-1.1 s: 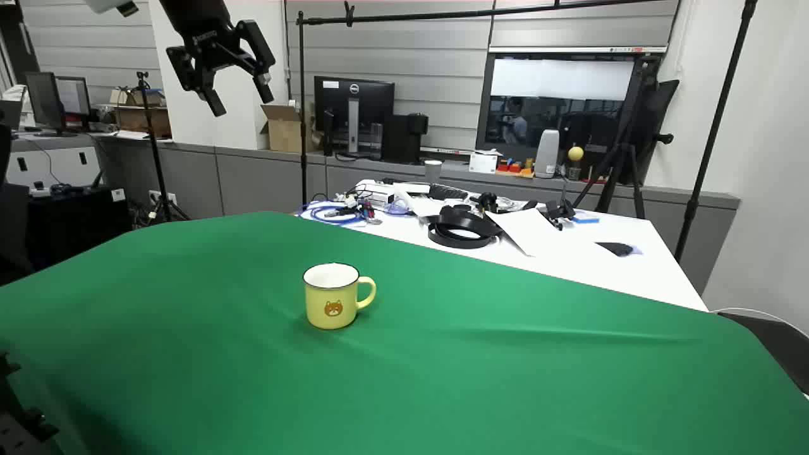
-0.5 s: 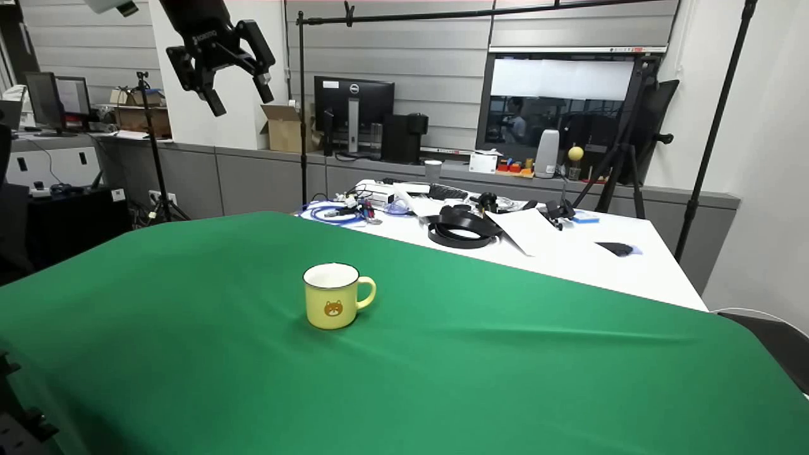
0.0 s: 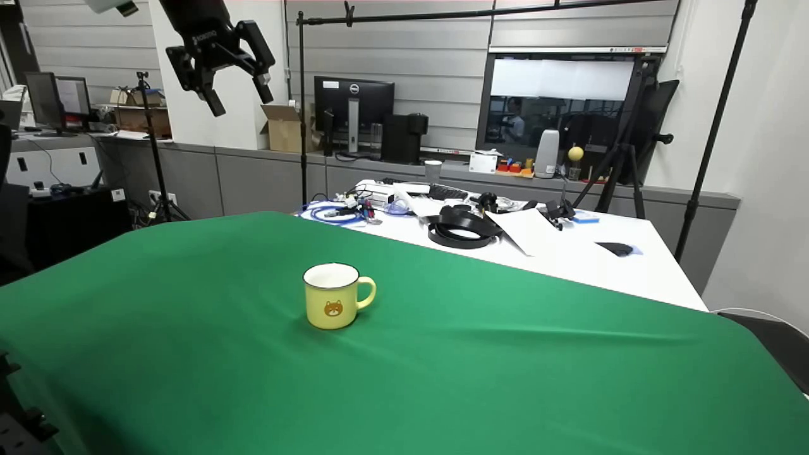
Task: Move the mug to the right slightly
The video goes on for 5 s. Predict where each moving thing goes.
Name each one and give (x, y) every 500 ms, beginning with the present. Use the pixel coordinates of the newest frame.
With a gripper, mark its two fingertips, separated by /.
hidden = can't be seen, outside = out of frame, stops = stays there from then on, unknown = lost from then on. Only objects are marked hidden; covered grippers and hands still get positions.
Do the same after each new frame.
yellow mug with bear print: (334, 296) (334, 296) (334, 296) (334, 296) (334, 296) (334, 295) (334, 294) (335, 292) (361, 300) (391, 309) (394, 312)
black robot gripper: (220, 114)/(268, 101) (253, 144)/(302, 136) (286, 174)/(336, 172) (313, 205)/(363, 208) (320, 239)/(367, 249) (328, 260)/(365, 270) (338, 272)/(360, 278) (347, 283)/(355, 287) (375, 293)/(380, 296) (404, 301)/(412, 305) (394, 295)/(423, 305)

